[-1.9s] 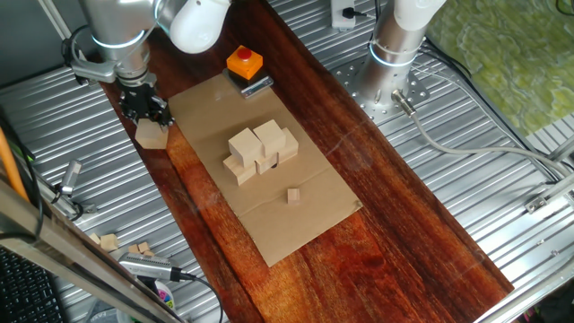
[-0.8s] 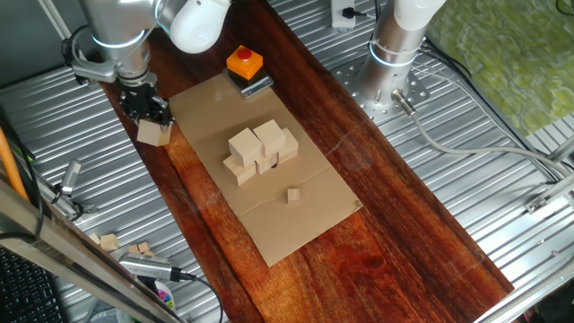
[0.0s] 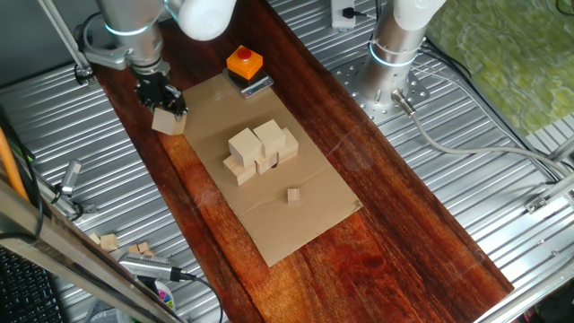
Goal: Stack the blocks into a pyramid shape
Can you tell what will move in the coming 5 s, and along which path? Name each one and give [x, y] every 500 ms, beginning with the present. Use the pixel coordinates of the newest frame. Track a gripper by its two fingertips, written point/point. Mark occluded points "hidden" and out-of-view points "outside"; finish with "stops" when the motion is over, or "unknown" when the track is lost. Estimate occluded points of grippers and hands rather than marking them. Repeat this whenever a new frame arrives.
large wooden cube: [170, 121] [167, 121] [164, 121] [161, 120] [158, 120] [155, 119] [156, 119] [157, 119] [162, 119] [168, 119] [168, 119]
gripper: [179, 119]/[159, 114] [180, 119]/[160, 113] [174, 119]/[155, 114] [170, 120]/[151, 114] [170, 118]/[151, 114] [165, 119]/[147, 115] [166, 120]/[148, 115] [167, 119]/[150, 115] [178, 119]/[160, 114] stops

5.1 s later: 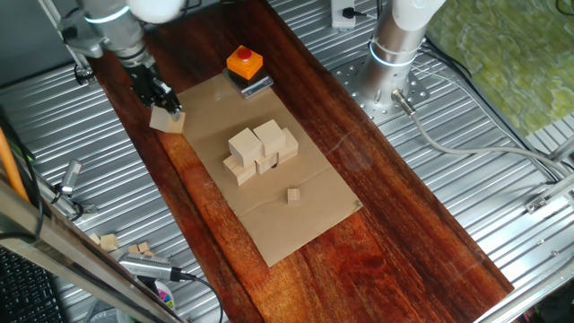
large wooden cube: [168, 119] [170, 119] [170, 119] [169, 119] [170, 119] [170, 119] [170, 119] [170, 119] [170, 119] [167, 113] [175, 100]
gripper: [177, 119]/[162, 115] [178, 119]/[164, 115] [179, 119]/[164, 115] [178, 119]/[163, 115] [178, 119]/[164, 115] [178, 119]/[164, 115] [178, 119]/[163, 115] [178, 119]/[163, 115] [178, 119]/[163, 115] [177, 114]/[162, 110] [183, 99]/[169, 95]

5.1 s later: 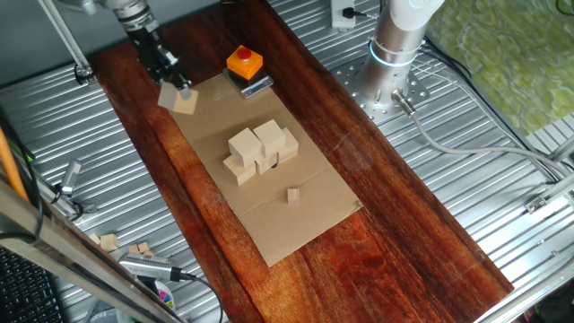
large wooden cube: [178, 98] [179, 98] [180, 99] [180, 99] [180, 99] [181, 98] [180, 98] [180, 98] [181, 99] [184, 100] [192, 105]
gripper: [186, 98]/[172, 94] [189, 98]/[175, 93] [190, 98]/[174, 93] [190, 98]/[174, 92] [189, 97]/[173, 93] [190, 97]/[175, 93] [190, 97]/[174, 94] [190, 97]/[174, 93] [190, 98]/[174, 93] [189, 98]/[174, 92] [206, 105]/[191, 97]

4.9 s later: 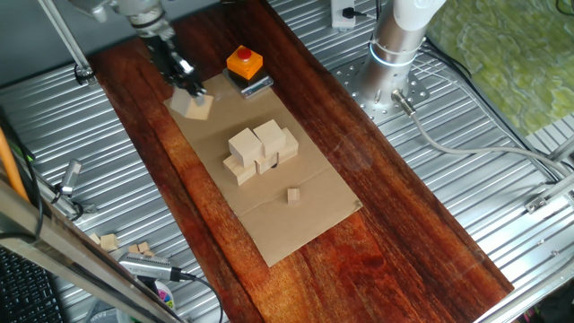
large wooden cube: [191, 104] [197, 110] [200, 111] [201, 118] [203, 124] [203, 123] [202, 121] stops
gripper: [201, 103]/[187, 95] [207, 109]/[192, 100] [209, 111]/[193, 102] [210, 120]/[195, 110] [212, 124]/[197, 115] stops

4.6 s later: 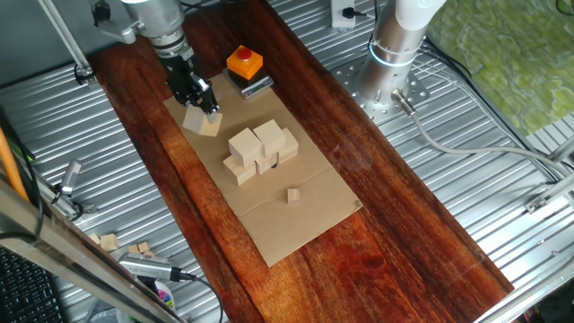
large wooden cube: [203, 120] [207, 119] [211, 118] [214, 117] [215, 117] stops
gripper: [212, 120]/[196, 115] [212, 120]/[196, 115] [218, 118]/[203, 113] [225, 117]/[210, 111] stops

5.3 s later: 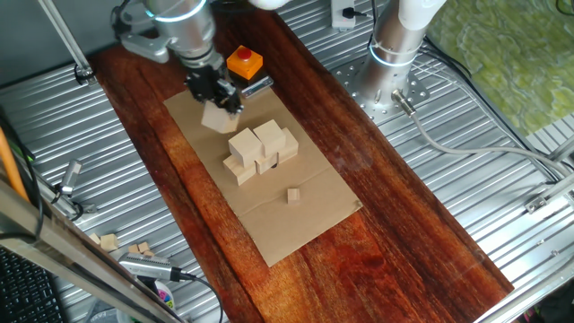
large wooden cube: [221, 117] [230, 124] [240, 130] stops
gripper: [231, 116]/[211, 109] [254, 118]/[234, 110] [257, 129]/[238, 120] [256, 134]/[237, 124] stops

